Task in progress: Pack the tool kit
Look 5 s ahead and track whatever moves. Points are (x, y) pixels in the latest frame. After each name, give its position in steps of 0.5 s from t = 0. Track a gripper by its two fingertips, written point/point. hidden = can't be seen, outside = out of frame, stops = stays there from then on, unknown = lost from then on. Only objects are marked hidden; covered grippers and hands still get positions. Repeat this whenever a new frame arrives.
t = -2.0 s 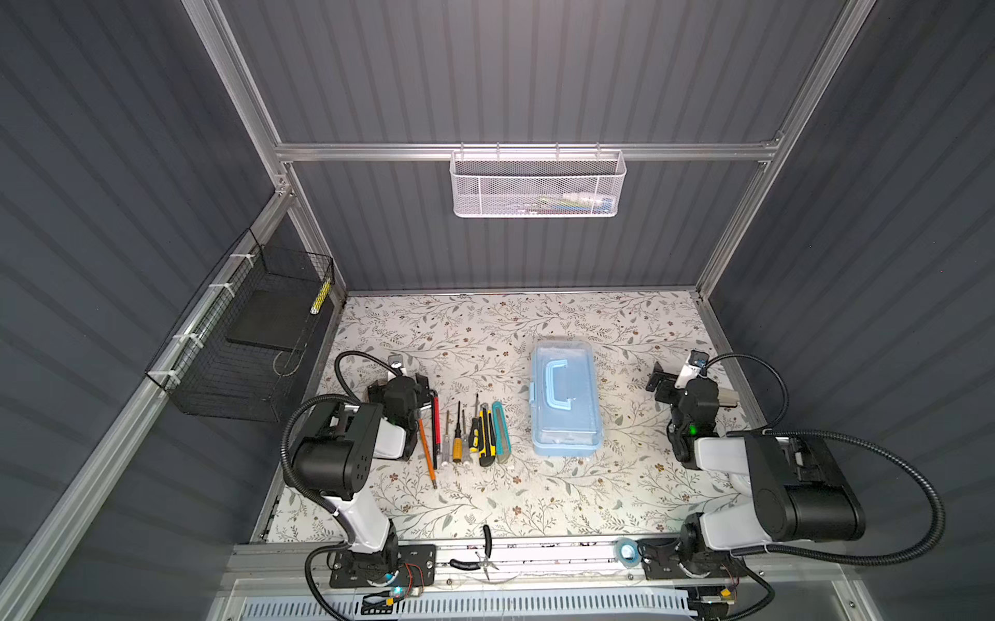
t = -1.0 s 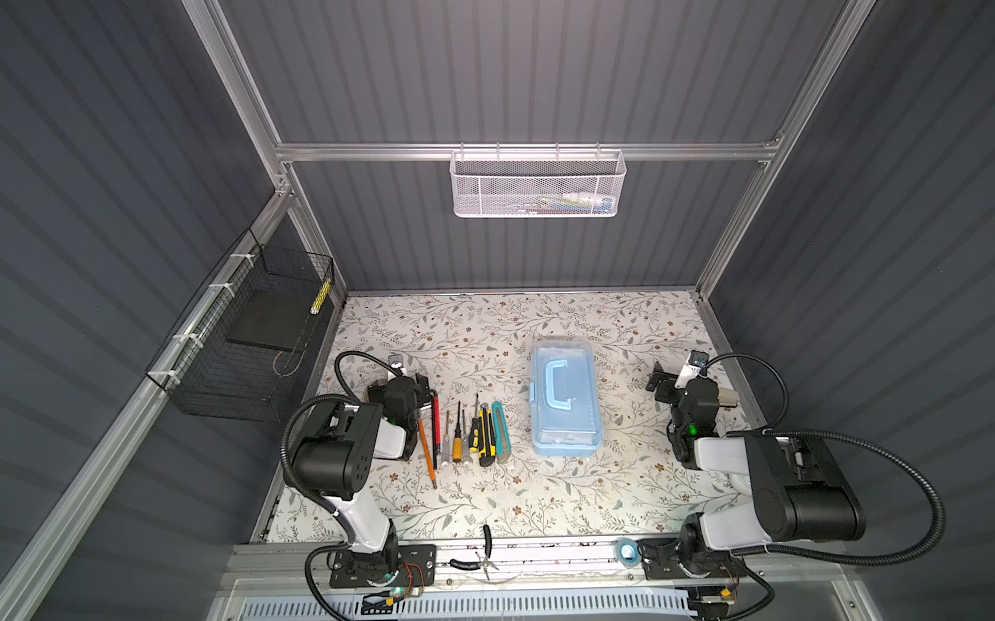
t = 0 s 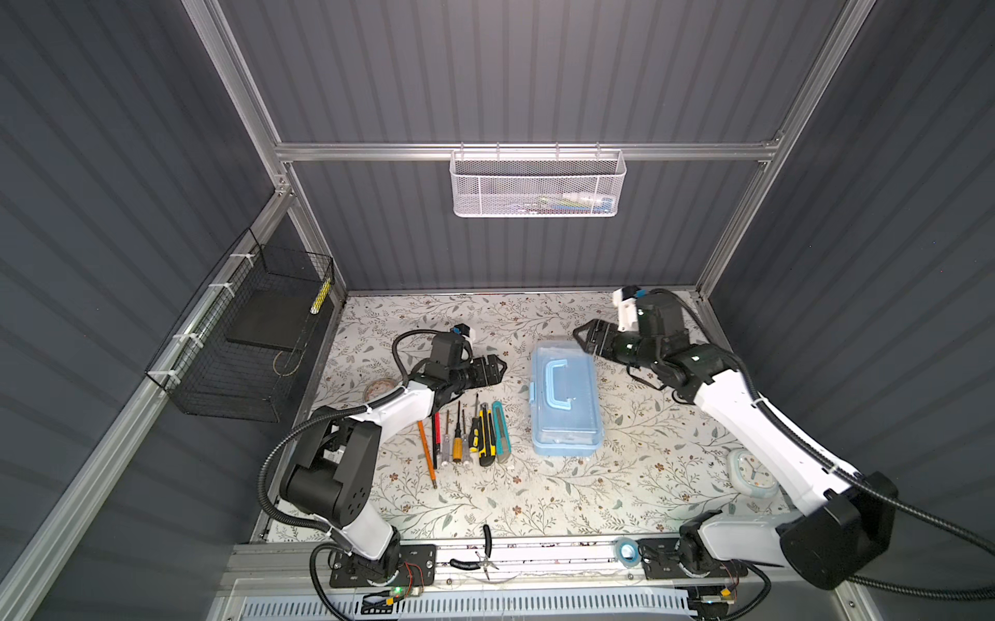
robot's left gripper: (477, 371)/(504, 365) (511, 390)/(536, 387) (513, 389)/(539, 385) (513, 386)/(538, 383) (512, 380)/(536, 377) (517, 380)/(541, 377) (513, 395)/(535, 391) (522, 388)/(536, 380) (526, 384)/(537, 375) stops
robot's right gripper: (574, 333)/(597, 341) (548, 379)/(561, 384) (542, 384)/(556, 390) (542, 378)/(551, 385) (537, 368)/(545, 377) (543, 376)/(546, 379) (543, 382)/(545, 385) (548, 372)/(548, 376) stops

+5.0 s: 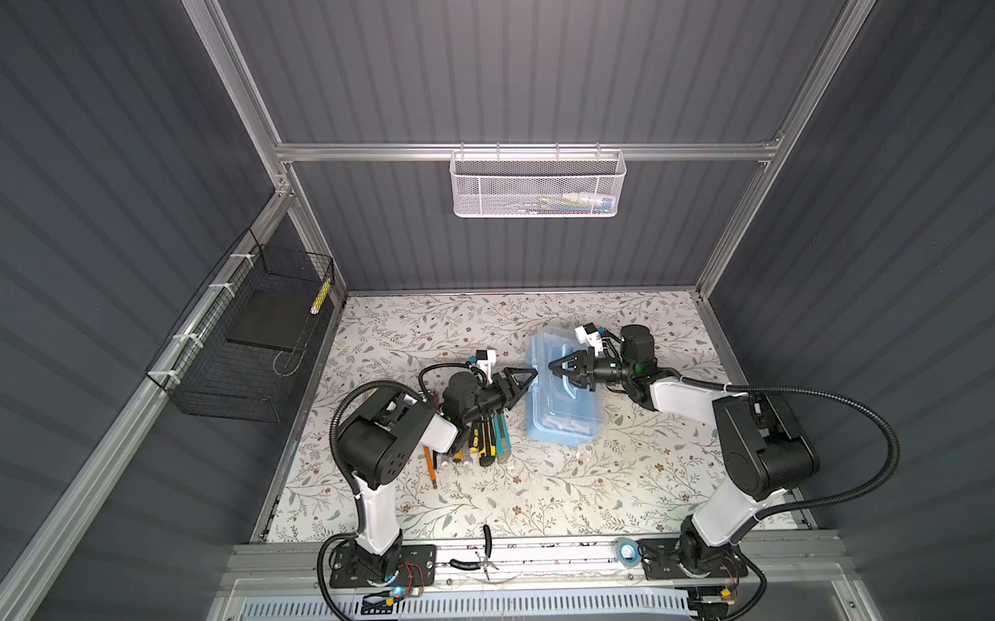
robot's left gripper: (532, 384)/(538, 372) (531, 384)/(537, 371) (526, 386)/(535, 373) (525, 377)/(534, 368) (525, 355)/(537, 358) (519, 369)/(541, 366) (525, 367)/(547, 364) (522, 365)/(545, 361) (529, 364)/(549, 359) (540, 345)/(559, 340) (557, 335)/(577, 330)
robot's right gripper: (547, 371)/(549, 374) (548, 372)/(549, 375) (547, 373)/(547, 376) (545, 375)/(545, 378) (547, 372)/(548, 375) (546, 382)/(548, 385) (545, 386)/(547, 389) (543, 381)/(544, 384) (544, 377)/(548, 385) (581, 361)/(591, 369) (601, 369)/(614, 376)

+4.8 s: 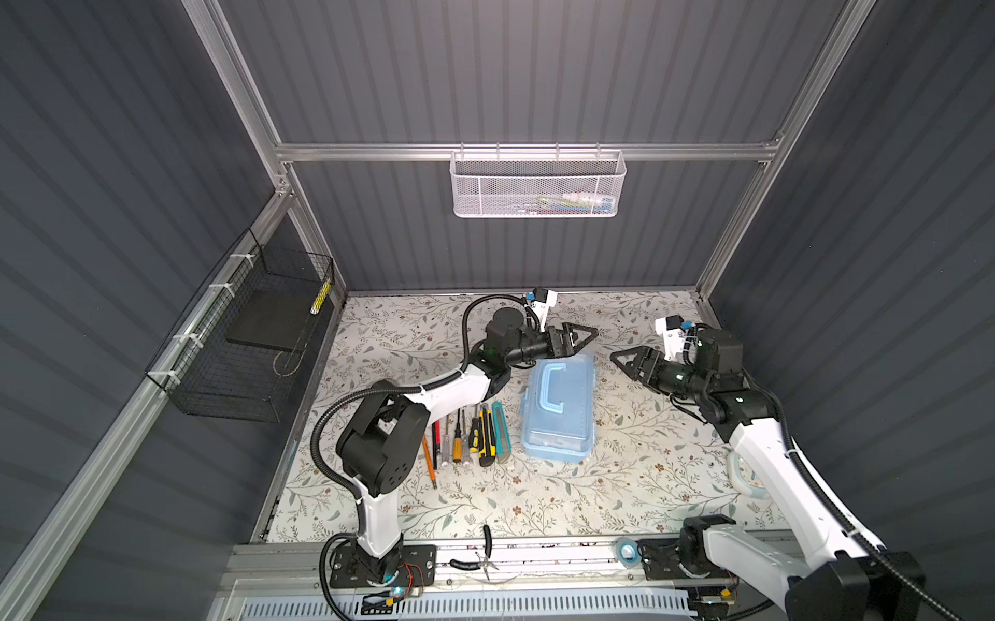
robot's left gripper: (575, 333)/(594, 330) (521, 341)/(544, 335) (508, 374)/(531, 367) (520, 376)/(536, 370) (525, 378)/(535, 371) (520, 371)/(529, 363) (516, 363)/(528, 356) (514, 359)/(528, 353) (508, 363)/(526, 357) (521, 353)/(535, 347) (527, 353)/(540, 346)
robot's right gripper: (611, 356)/(625, 365) (568, 376)/(582, 381) (540, 375)/(557, 381) (531, 375)/(548, 383) (528, 374)/(536, 383) (540, 372)/(542, 377) (542, 363)/(542, 366) (546, 356)/(545, 360) (547, 357)/(546, 361) (547, 359)/(546, 363) (556, 352)/(553, 364)

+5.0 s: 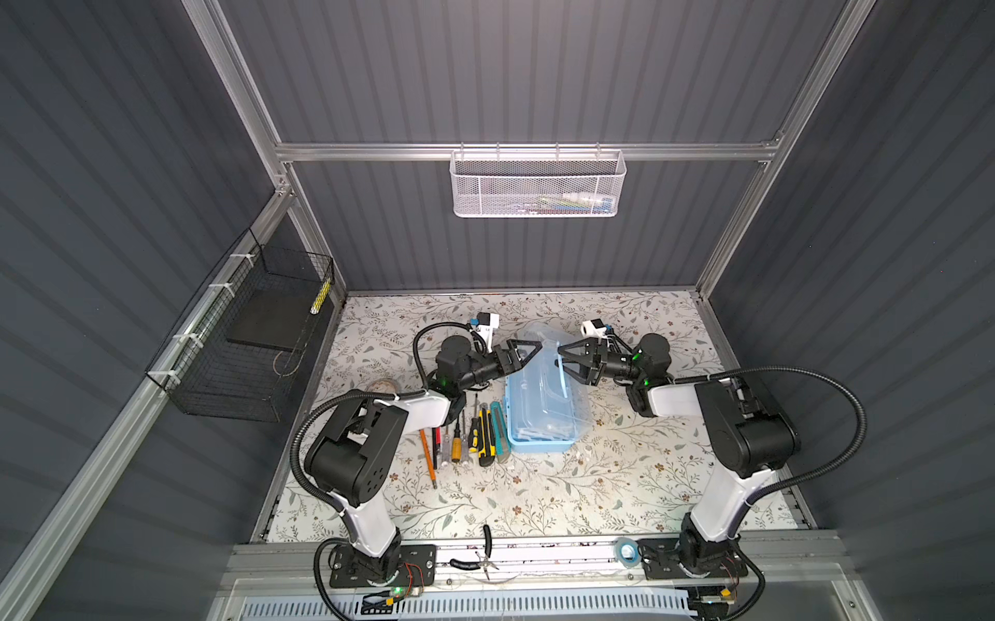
blue toolbox with clear lid: (547, 390) (555, 391) (568, 395) (578, 399) stops
orange hex key: (426, 446) (426, 446) (426, 446) (426, 446) (426, 446) (426, 446) (426, 446) (426, 446) (425, 450) (454, 414) (495, 392)
robot's left gripper: (527, 352)/(541, 345) (550, 349)/(566, 345) (595, 342)/(616, 342) (583, 339)/(611, 340) (477, 370)/(500, 366) (429, 418)/(442, 413) (418, 430)/(428, 425) (421, 432)/(427, 429) (418, 435)/(421, 434) (425, 406)/(428, 405) (506, 359)/(510, 358)
robot's right gripper: (557, 352)/(554, 364) (596, 341)/(599, 354) (640, 362)/(655, 382) (659, 372)/(677, 390) (589, 390)/(614, 391) (570, 396)/(595, 397) (560, 393)/(585, 395) (558, 391)/(583, 393) (557, 388)/(581, 391) (560, 382)/(583, 387) (581, 364)/(603, 370)

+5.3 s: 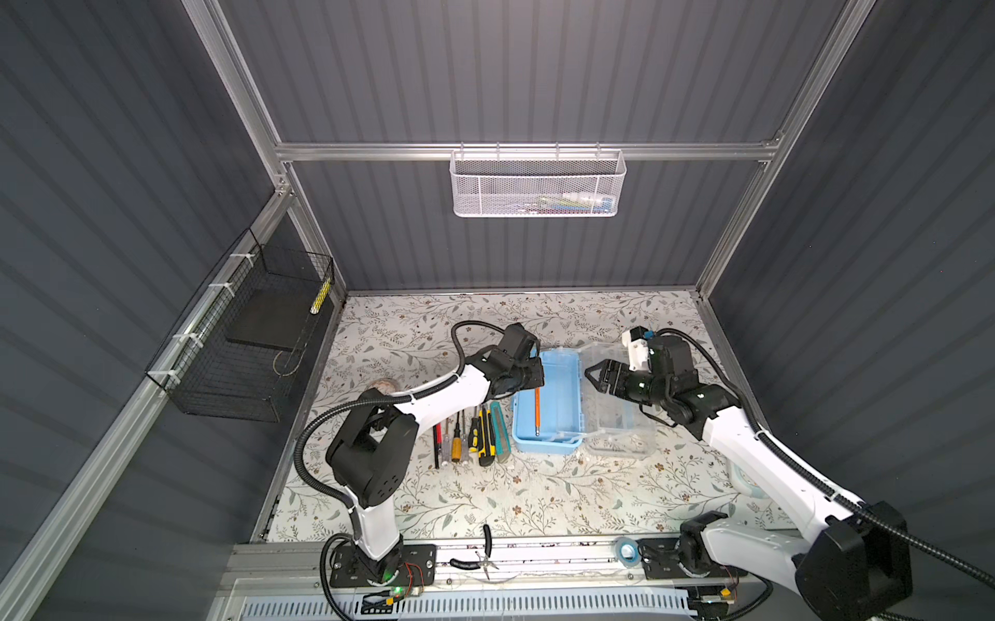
robot's left gripper: (534, 374)/(537, 373) (533, 382)/(536, 381) (535, 380)/(546, 379) (512, 356)/(529, 355) (433, 388)/(446, 386) (429, 409)/(436, 408) (434, 412)/(439, 410) (433, 412)/(438, 411) (434, 406)/(438, 405) (437, 411)/(444, 409) (434, 417)/(443, 415)
robot's right gripper: (586, 372)/(608, 380) (585, 376)/(607, 383) (585, 376)/(608, 384) (587, 367)/(611, 371) (567, 383)/(592, 382) (560, 386)/(584, 385) (559, 388)/(584, 388) stops

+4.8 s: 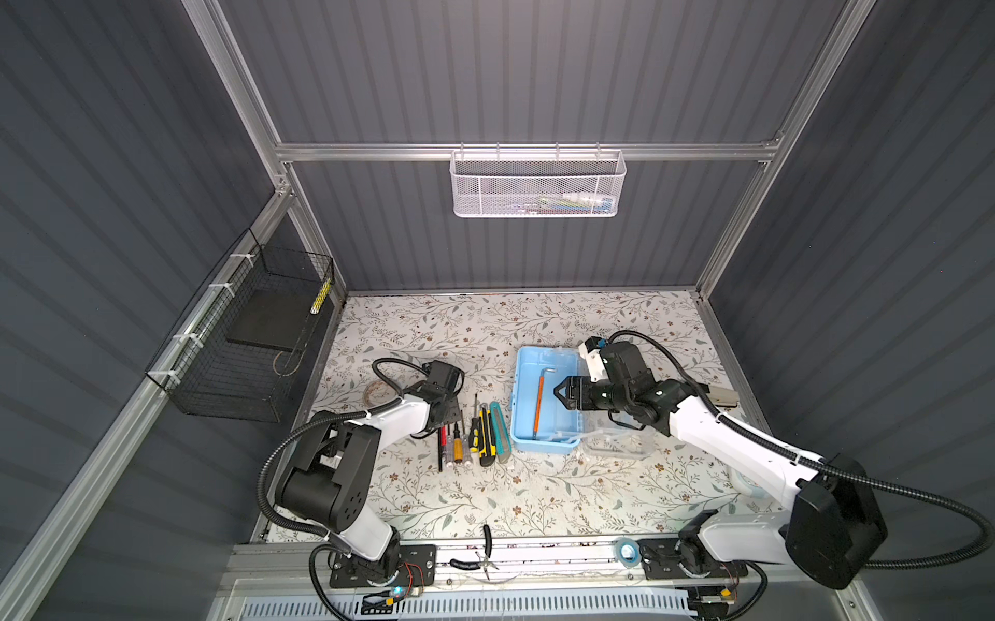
black hex key: (438, 433) (437, 433) (437, 432) (437, 432) (457, 410) (524, 390) (534, 400) stops
robot's left gripper: (437, 414)/(445, 412) (430, 413)/(440, 411) (430, 418)/(439, 417) (436, 413)/(438, 413) (448, 375)/(450, 374) (528, 361)/(530, 360) (538, 376)/(540, 375) (524, 362)/(537, 362) (440, 383)/(455, 381) (438, 404)/(447, 403) (440, 407)/(445, 406)
robot's right gripper: (554, 391)/(579, 392) (551, 393)/(575, 393) (550, 392)/(574, 392) (549, 391)/(573, 391) (557, 387)/(580, 389) (572, 380)/(594, 385) (573, 383)/(595, 389) (574, 383)/(596, 389) (566, 385)/(588, 388) (559, 390)/(581, 393) (558, 392)/(579, 395)

